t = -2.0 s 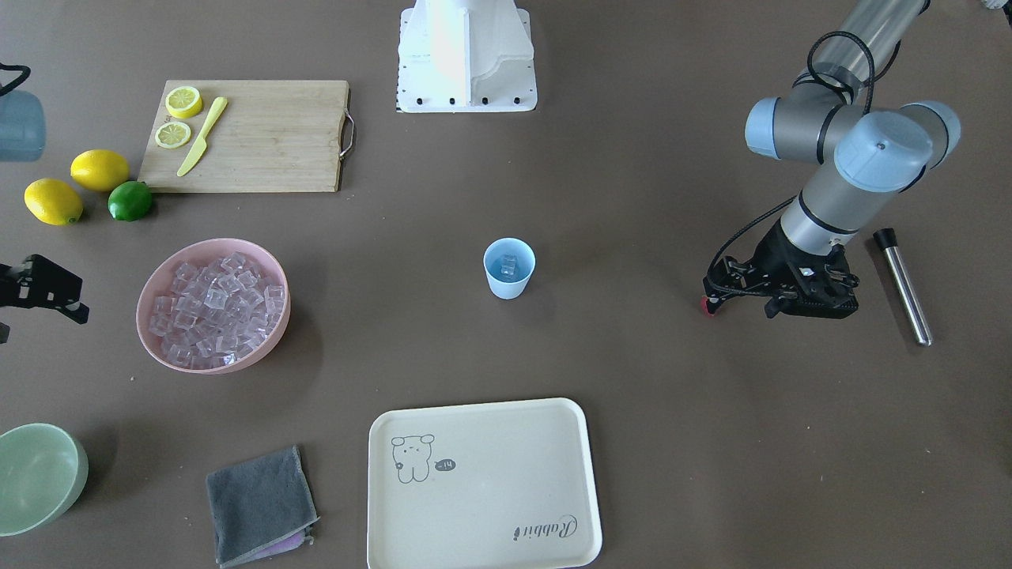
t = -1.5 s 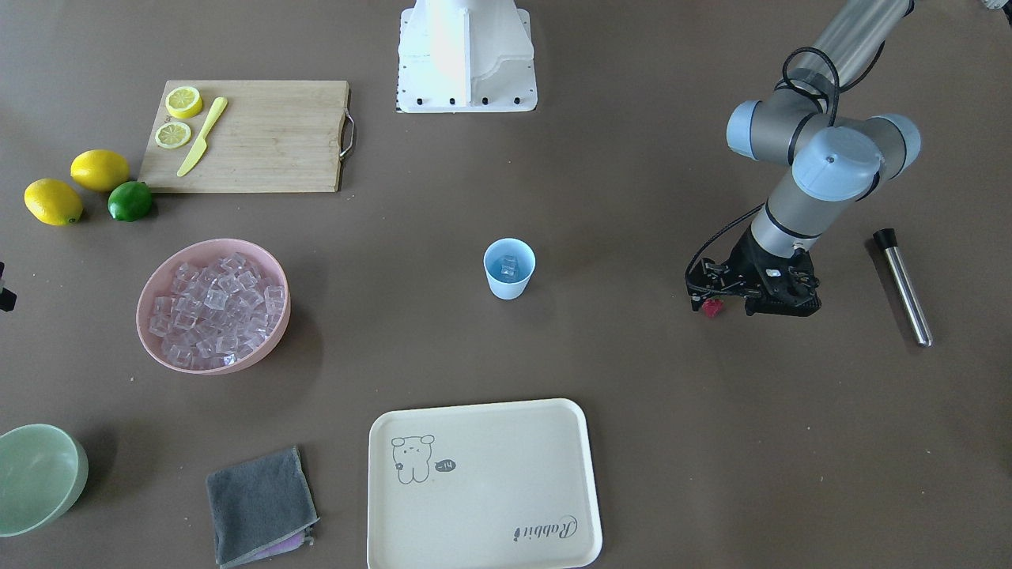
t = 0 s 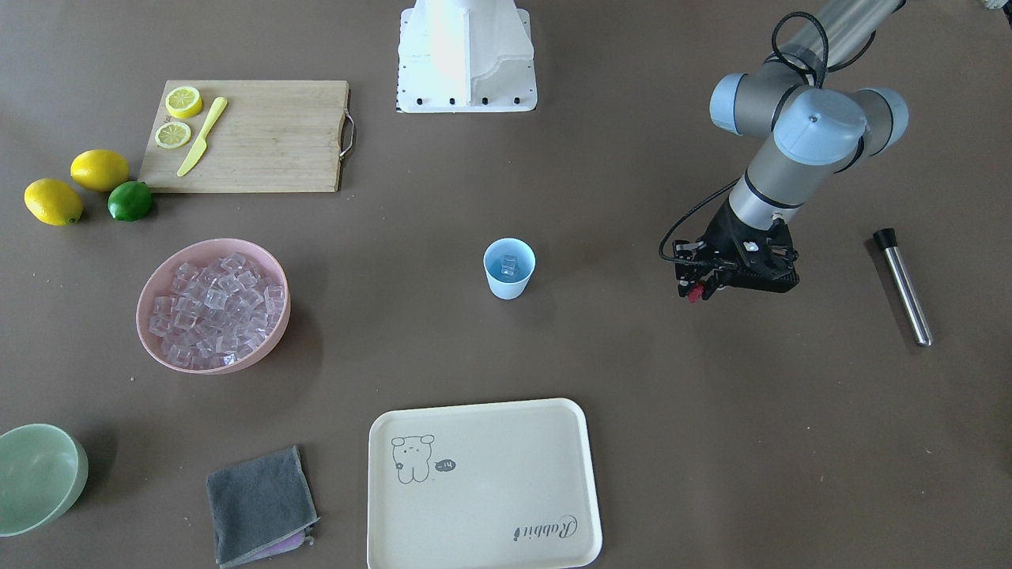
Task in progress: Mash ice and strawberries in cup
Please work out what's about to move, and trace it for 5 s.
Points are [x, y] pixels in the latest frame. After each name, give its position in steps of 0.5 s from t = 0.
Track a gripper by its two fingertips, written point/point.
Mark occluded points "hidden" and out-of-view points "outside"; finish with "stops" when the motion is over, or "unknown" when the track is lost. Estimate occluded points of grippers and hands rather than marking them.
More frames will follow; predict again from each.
red strawberry: [694, 292] [629, 271] [566, 252] [535, 256] [508, 262] [501, 275] stops
robot's left gripper: [701, 294]/[682, 291] [638, 264]/[617, 261] [570, 256]/[548, 253] [523, 259]/[502, 256] [520, 264]/[498, 261] [577, 277]/[518, 270] [811, 349]/[747, 350] [966, 349]/[903, 348] [983, 321]/[926, 321] [974, 316]/[920, 316] [952, 315]/[899, 315]
robot's right gripper: outside outside outside outside outside [4, 288]/outside [19, 287]/outside [10, 289]/outside outside stops

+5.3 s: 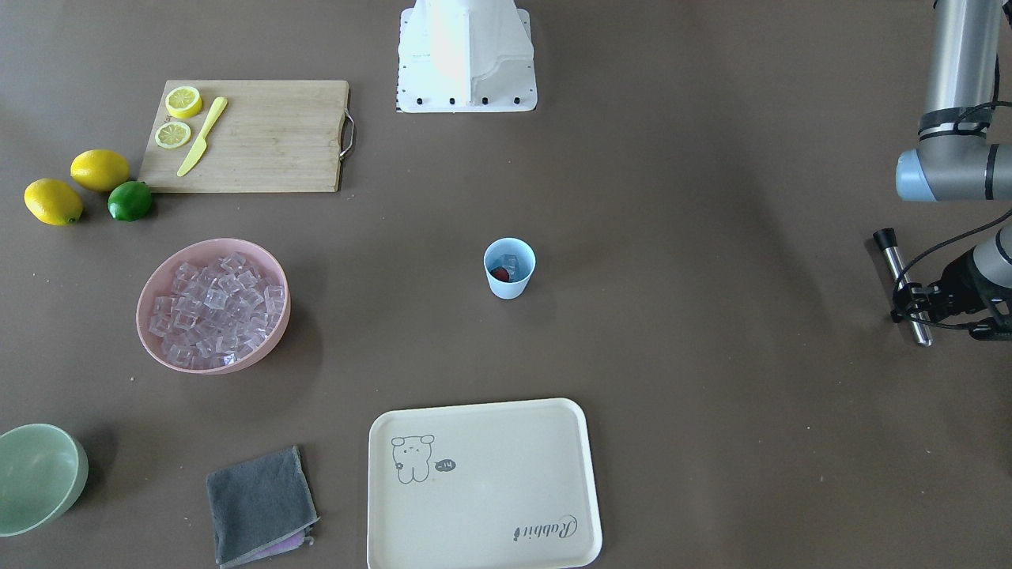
steel muddler with black tip: [905, 286] [895, 293] [874, 296] [747, 269] [620, 243] [576, 246] [541, 253] [529, 254] [526, 254] [524, 256] [528, 263]
robot's left gripper: [942, 316]/[894, 315] [915, 319]/[899, 318] [900, 335]/[883, 333] [857, 348]/[836, 345] [655, 269]/[633, 262] [551, 259]/[530, 254] [551, 266]/[530, 261] [546, 272]/[526, 268] [536, 268]/[516, 263] [540, 270]/[519, 265] [538, 275]/[518, 271]

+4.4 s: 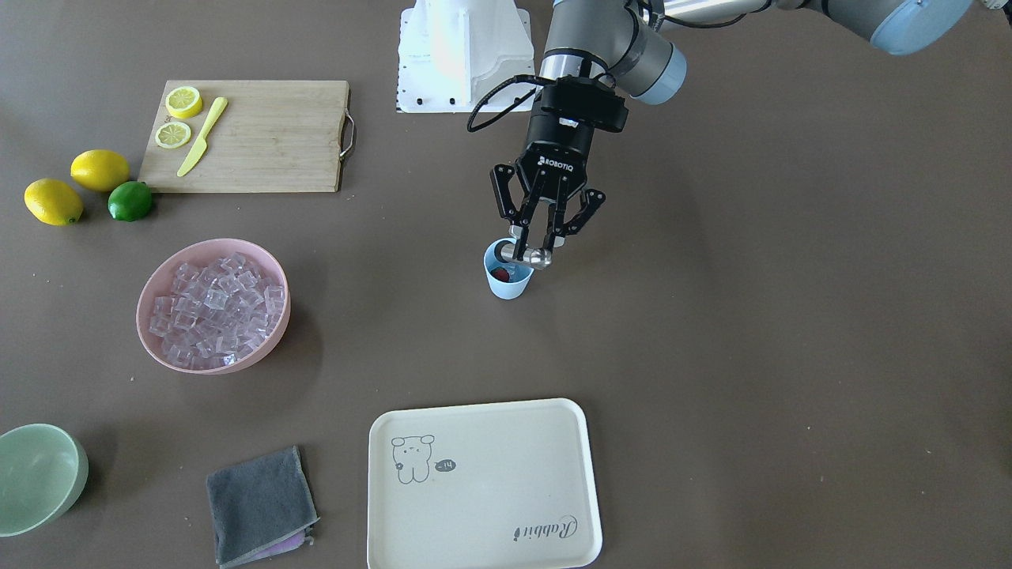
steel muddler with black tip: [523, 254] [527, 261] [547, 270] [738, 301] [824, 304] [872, 297] [894, 295] stops
robot's left gripper: [540, 266]/[519, 261] [538, 275]/[518, 271] [552, 285]/[531, 280] [734, 333]/[709, 329] [957, 370]/[939, 371] [916, 340]/[898, 339] [915, 323]/[898, 323] [963, 326]/[917, 325] outside outside outside

